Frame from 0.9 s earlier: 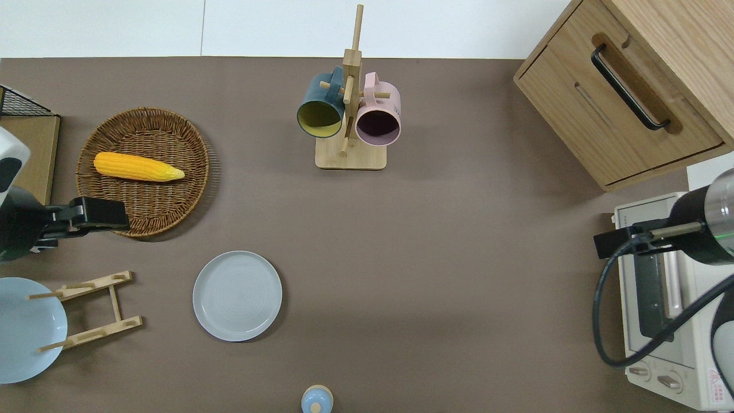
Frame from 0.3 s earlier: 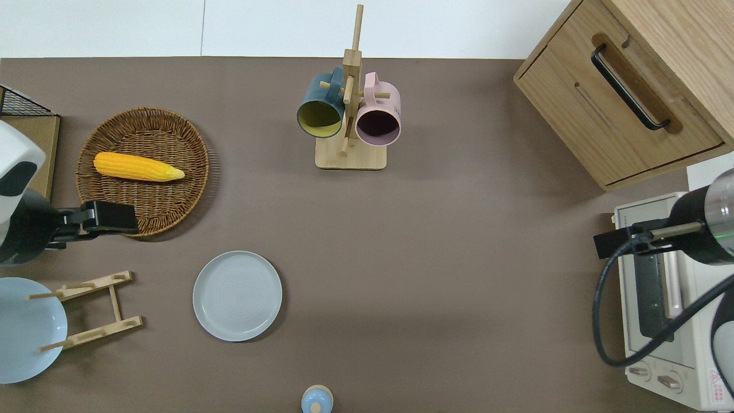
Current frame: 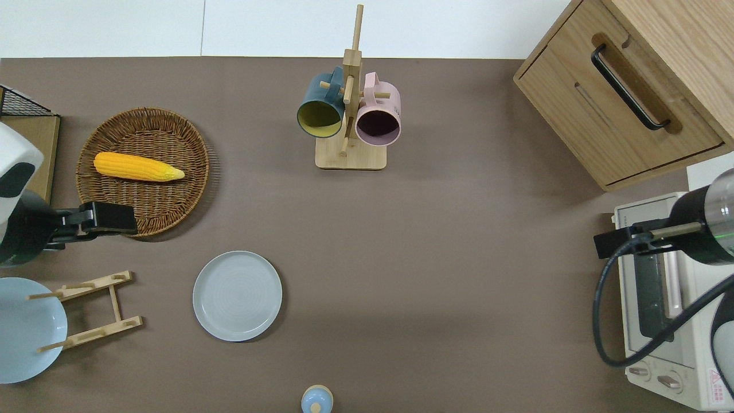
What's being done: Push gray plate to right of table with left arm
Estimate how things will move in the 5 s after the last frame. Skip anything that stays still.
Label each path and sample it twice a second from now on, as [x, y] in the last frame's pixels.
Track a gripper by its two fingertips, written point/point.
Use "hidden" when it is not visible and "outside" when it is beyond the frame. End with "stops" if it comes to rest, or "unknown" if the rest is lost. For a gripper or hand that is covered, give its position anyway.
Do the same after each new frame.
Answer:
gray plate: [237, 296] [237, 296] [237, 296] [237, 296] [237, 296] [237, 296] [237, 296] [237, 296] [237, 288] [250, 283] [276, 285]
robot's left gripper: [133, 228]/[65, 242] [129, 233]/[62, 248] [133, 256]/[68, 271] [138, 267]/[74, 279] [160, 263]/[106, 271] [178, 266]/[131, 271] [200, 272]/[159, 274] [208, 280]/[173, 280] [201, 283]/[192, 283] [199, 282]/[197, 282] [233, 285]/[232, 286]

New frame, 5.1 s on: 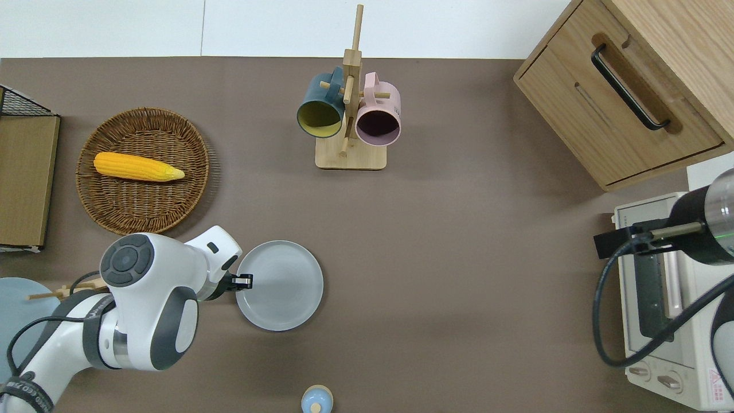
gray plate: [280, 286] [324, 291] [359, 295] [397, 295] [421, 293] stops
robot's left gripper: [240, 286]/[238, 287] [285, 293]/[283, 293] [318, 299]/[317, 299] [362, 301]/[361, 301] [385, 298]/[378, 299] [397, 296]/[361, 299] [374, 283]/[333, 283] [300, 268]/[256, 263] [249, 263]/[201, 258] [195, 255]/[135, 252] [146, 260]/[78, 258]

